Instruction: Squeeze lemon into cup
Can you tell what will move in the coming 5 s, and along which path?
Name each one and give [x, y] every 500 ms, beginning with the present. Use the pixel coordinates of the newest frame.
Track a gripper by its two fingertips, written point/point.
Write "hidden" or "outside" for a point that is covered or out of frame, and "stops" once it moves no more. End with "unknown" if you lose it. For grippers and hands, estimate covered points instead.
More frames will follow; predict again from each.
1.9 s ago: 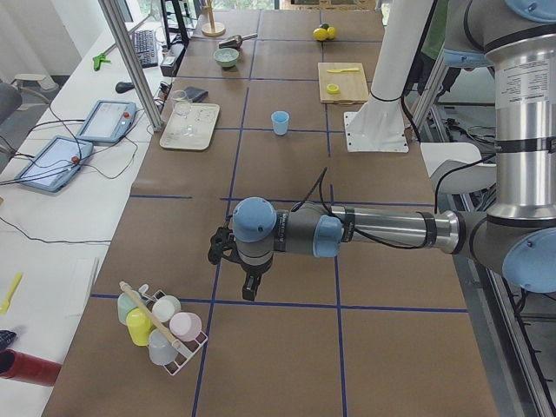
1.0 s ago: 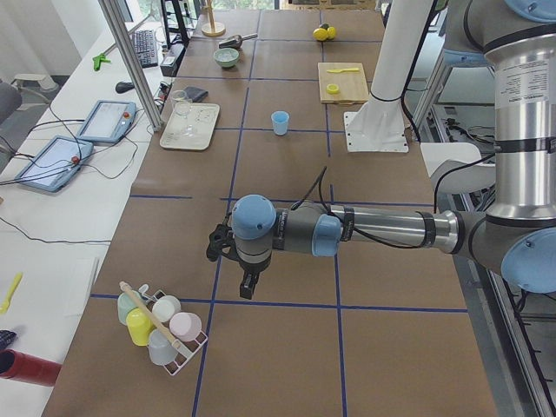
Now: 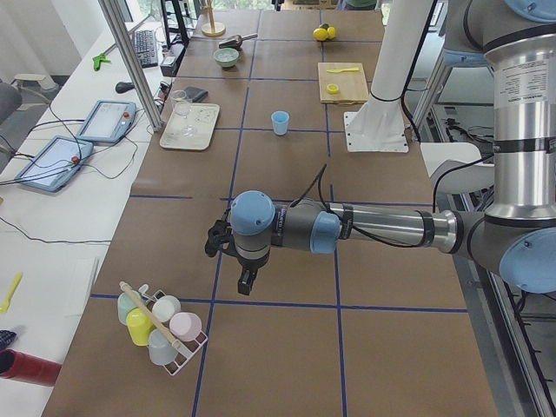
robot's left gripper: [248, 288]/[259, 258] [246, 282]/[258, 252] [244, 278]/[256, 249] stops
robot's right gripper: [278, 11]/[273, 4] [284, 24]/[280, 18] [299, 49]/[296, 42] [317, 71]/[315, 63] [324, 86]/[322, 76] [326, 90]/[323, 80] [328, 92]/[326, 82] [328, 93]/[326, 84] stops

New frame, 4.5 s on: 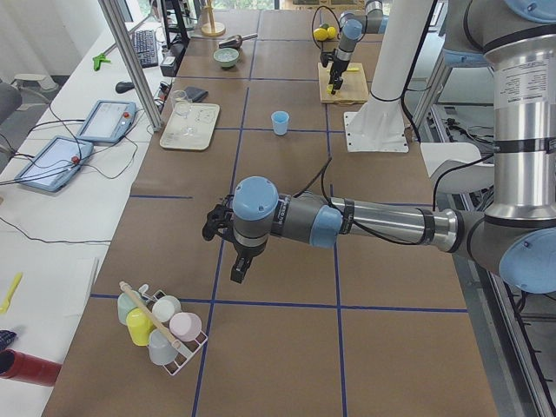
lemon slice: [333, 87] [332, 86] [331, 85] [323, 87] [312, 90] [302, 92] [295, 98] [288, 104] [282, 109] stops
robot's right gripper: [331, 95]/[328, 86] [330, 93]/[328, 86] [329, 89]/[328, 86] [325, 85]/[325, 82] [320, 86]/[320, 83] [301, 93]/[302, 90] [287, 107]/[287, 104] [282, 110]/[282, 108] [279, 110]/[279, 107] [279, 113]/[280, 102] [277, 112]/[278, 98]

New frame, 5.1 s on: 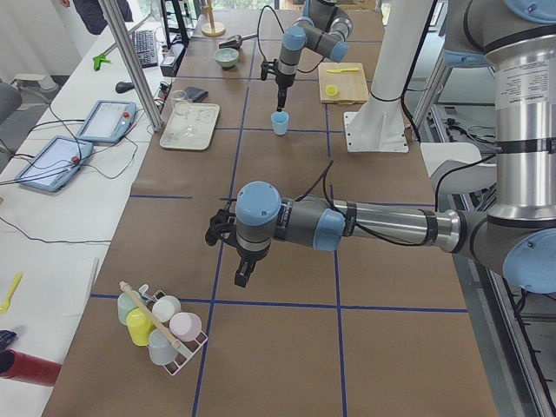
steel muddler with black tip: hidden hidden [268, 216] [268, 216] [268, 216] [268, 216] [268, 216] [268, 216] [267, 215] [263, 211] [246, 189]
robot's left gripper: [244, 280]/[257, 251] [236, 272]/[250, 244] [206, 245]/[227, 221] [208, 211]/[227, 189] [224, 206]/[236, 185] [240, 216]/[245, 199] [247, 224]/[250, 210] [251, 224]/[255, 211] [250, 222]/[251, 216] [247, 213]/[249, 207] [226, 182]/[230, 178]
robot's right gripper: [276, 110]/[277, 97] [259, 89]/[259, 77] [243, 48]/[240, 38] [254, 15]/[250, 7] [273, 3]/outside [277, 3]/outside stops

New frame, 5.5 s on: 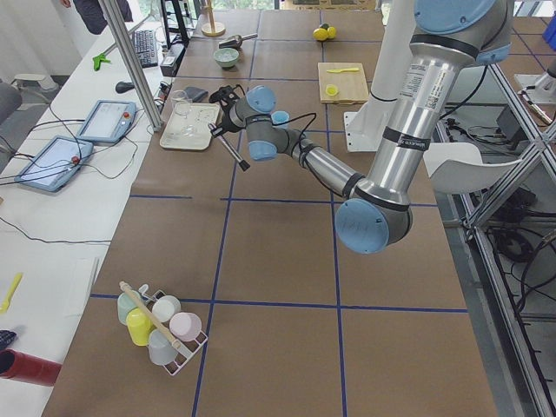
steel muddler with black tip: [229, 147] [242, 118] [254, 90] [262, 88] [268, 93] [273, 96] [272, 94] [269, 92] [253, 86] [241, 97] [241, 122]
robot's left gripper: [214, 135]/[219, 132] [226, 95]/[232, 93] [246, 72]/[253, 71] [257, 71]/[264, 69] [264, 80]/[270, 78] [265, 84]/[271, 82] [267, 92]/[273, 89] [261, 77]/[267, 75] [245, 71]/[251, 69] [228, 82]/[234, 80] [221, 112]/[227, 110]

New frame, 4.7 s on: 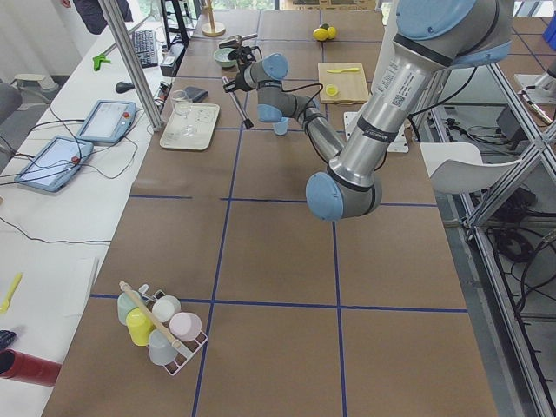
steel muddler with black tip: [237, 102] [243, 132] [249, 161] [254, 184] [258, 202] [261, 207] [265, 209] [268, 212] [268, 212] hidden hidden
robot's left gripper: [225, 91]/[231, 89] [220, 125]/[225, 122] [228, 159]/[230, 155] [234, 193]/[236, 188] [239, 209]/[239, 204] [247, 210]/[248, 205] [249, 212]/[250, 207] [249, 217]/[251, 210] [244, 211]/[250, 196] [208, 223]/[223, 206] [220, 288]/[232, 262]

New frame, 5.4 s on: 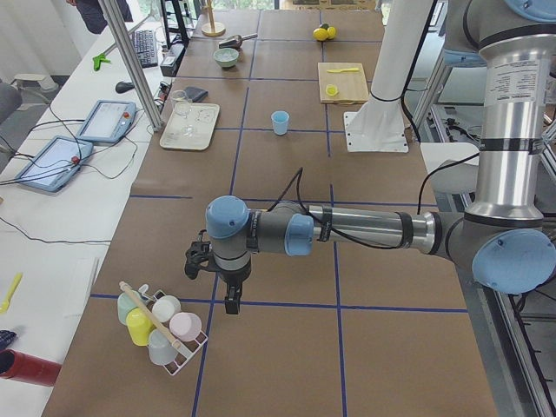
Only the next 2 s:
robot's left gripper: [235, 309]/[241, 278] [234, 303]/[239, 271] [226, 299]/[234, 268] [227, 301]/[236, 270] [225, 296]/[234, 265]

